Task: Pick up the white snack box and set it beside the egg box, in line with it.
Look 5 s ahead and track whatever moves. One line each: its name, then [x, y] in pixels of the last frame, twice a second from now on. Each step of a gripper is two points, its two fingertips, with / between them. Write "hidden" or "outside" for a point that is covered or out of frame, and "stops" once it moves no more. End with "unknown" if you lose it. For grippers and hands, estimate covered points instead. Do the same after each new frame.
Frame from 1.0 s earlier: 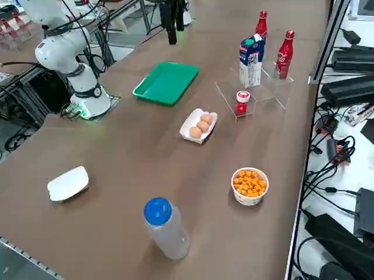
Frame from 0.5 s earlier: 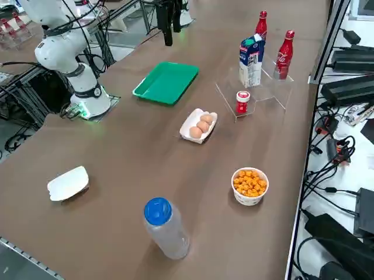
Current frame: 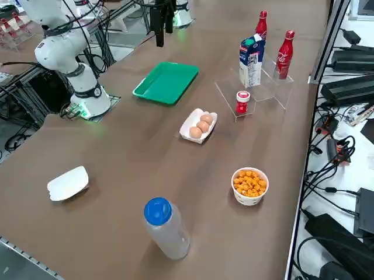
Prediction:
white snack box: [68, 184] [68, 184] [68, 184] [68, 184] [68, 184] [68, 184] [66, 186] [67, 185] [101, 176] [134, 167] [167, 158]
gripper: [160, 46]/[170, 33] [137, 59]/[154, 46] [74, 130]/[102, 117] [76, 166]/[100, 155] [70, 180]/[92, 169] [74, 182]/[93, 171] [83, 178]/[87, 176] [85, 176]/[85, 176] [96, 157]/[96, 157] [150, 132]/[150, 132] [177, 144]/[177, 143]

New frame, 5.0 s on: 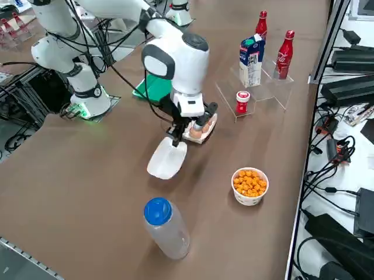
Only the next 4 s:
white snack box: [167, 158] [171, 164] stops
gripper: [177, 144]/[177, 143] [181, 149]/[181, 149] [180, 154]/[180, 154] [178, 155]/[179, 154] [178, 157]/[186, 146] [190, 118]/[201, 105] [176, 51]/[189, 36] [168, 25]/[180, 12] [158, 38]/[170, 25]

